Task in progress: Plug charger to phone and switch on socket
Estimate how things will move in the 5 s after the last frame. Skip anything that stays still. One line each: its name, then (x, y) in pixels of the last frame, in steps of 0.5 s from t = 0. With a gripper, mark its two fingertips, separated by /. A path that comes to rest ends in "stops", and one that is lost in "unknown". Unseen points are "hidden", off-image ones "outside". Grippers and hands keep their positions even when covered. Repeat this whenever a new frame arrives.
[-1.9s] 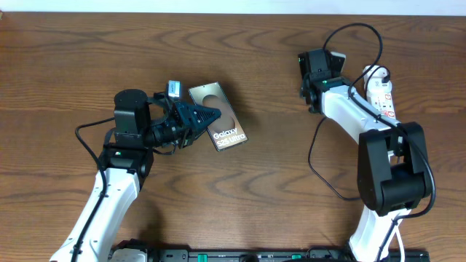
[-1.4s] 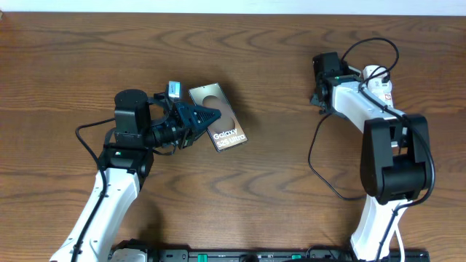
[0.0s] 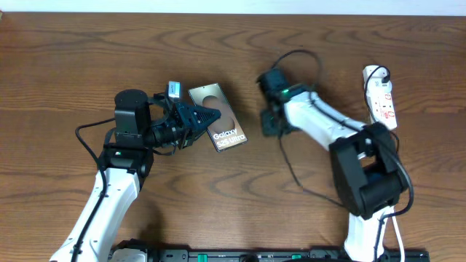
Galaxy smartphone: (218, 116) (211, 118) (206, 119) (208, 114) (212, 105) (221, 99) (229, 98) (232, 99) stops
black charger cable: (355, 205) (352, 207) (352, 207) (356, 213) (360, 217) (350, 205) (346, 203) (345, 201) stops
robot's left gripper: (219, 114)/(219, 113) (216, 117)/(216, 116) (206, 116)/(206, 116) (208, 118)/(208, 117) (213, 102)/(213, 102) (229, 97)/(229, 97) (229, 95)/(229, 95) (234, 98)/(234, 97) stops
robot's right gripper: (279, 129)/(279, 129) (254, 134)/(275, 131) (260, 127)/(278, 126) (270, 127)/(270, 127) (279, 154)/(279, 154) (260, 168)/(260, 168) (254, 160)/(254, 160) (250, 155)/(250, 155) stops

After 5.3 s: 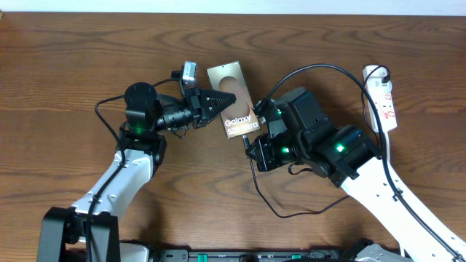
Galaxy smartphone: (234, 100) (232, 98) (232, 96) (232, 95) (231, 93) (231, 92) (224, 85) (232, 90) (240, 105) (250, 130) (247, 140)
black charger cable: (343, 199) (342, 199) (341, 197) (340, 196) (339, 195) (339, 195) (336, 194) (338, 195) (342, 197) (352, 208) (354, 210)
robot's left gripper: (234, 98)/(234, 98) (233, 97)/(233, 97) (226, 88)/(226, 88) (234, 96)/(234, 96) (232, 92)/(233, 92) (232, 91)/(232, 91) (227, 85)/(227, 85) (232, 86)/(232, 86) (241, 103)/(241, 103) (251, 130)/(251, 130) (248, 140)/(249, 140)
robot's right gripper: (248, 152)/(248, 152) (247, 149)/(247, 149) (241, 135)/(241, 135) (237, 145)/(253, 139) (243, 153)/(251, 151) (243, 148)/(244, 148) (238, 136)/(238, 136) (240, 138)/(241, 138) (248, 151)/(260, 147) (281, 159)/(309, 147) (284, 155)/(314, 144)

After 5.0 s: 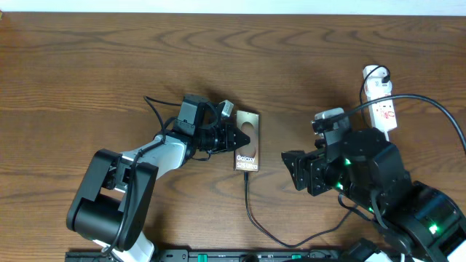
robot's left gripper: (248, 140)/(249, 140) (242, 144)/(243, 144) (238, 144)/(241, 144) (230, 142)/(243, 139) (226, 136)/(247, 133) (221, 130)/(243, 130) (169, 114)/(195, 108) (143, 145)/(175, 142) (144, 165)/(176, 162) stops
robot's right gripper: (284, 155)/(314, 144) (283, 155)/(313, 144) (283, 157)/(314, 146) (282, 157)/(314, 146) (281, 156)/(314, 145) (282, 158)/(315, 147) (308, 164)/(345, 161) (372, 133)/(372, 133) (412, 100)/(412, 100) (404, 83)/(404, 83) (392, 90)/(392, 90)

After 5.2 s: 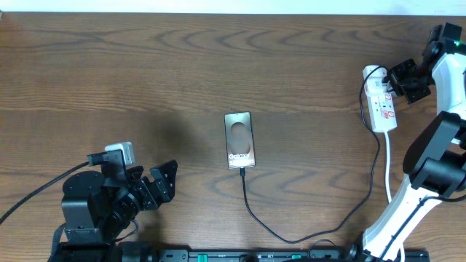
robot's right gripper: (392, 89)/(392, 89) (392, 89)/(392, 89) (393, 91)/(393, 91) (393, 91)/(393, 91) (393, 92)/(393, 92) (387, 95)/(387, 95) (389, 95)/(389, 95) (390, 94)/(390, 94) (389, 94)/(389, 94) (383, 96)/(383, 96) (399, 82)/(399, 82)

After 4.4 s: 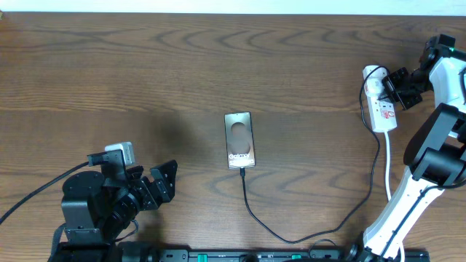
robot's right gripper: (383, 96)/(383, 96) (394, 86)/(394, 86) (401, 82)/(401, 82) (391, 93)/(391, 93) (388, 95)/(388, 95) (399, 84)/(399, 84) (399, 85)/(399, 85) (397, 86)/(397, 86) (389, 95)/(389, 95) (413, 81)/(413, 81) outside

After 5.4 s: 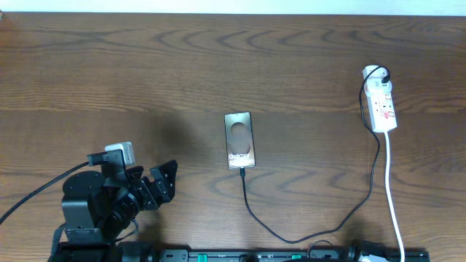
robot's right gripper: outside outside outside outside outside outside outside (404, 138)/(407, 153) (385, 143)/(391, 162) (384, 143)/(391, 162) (361, 142)/(393, 155)

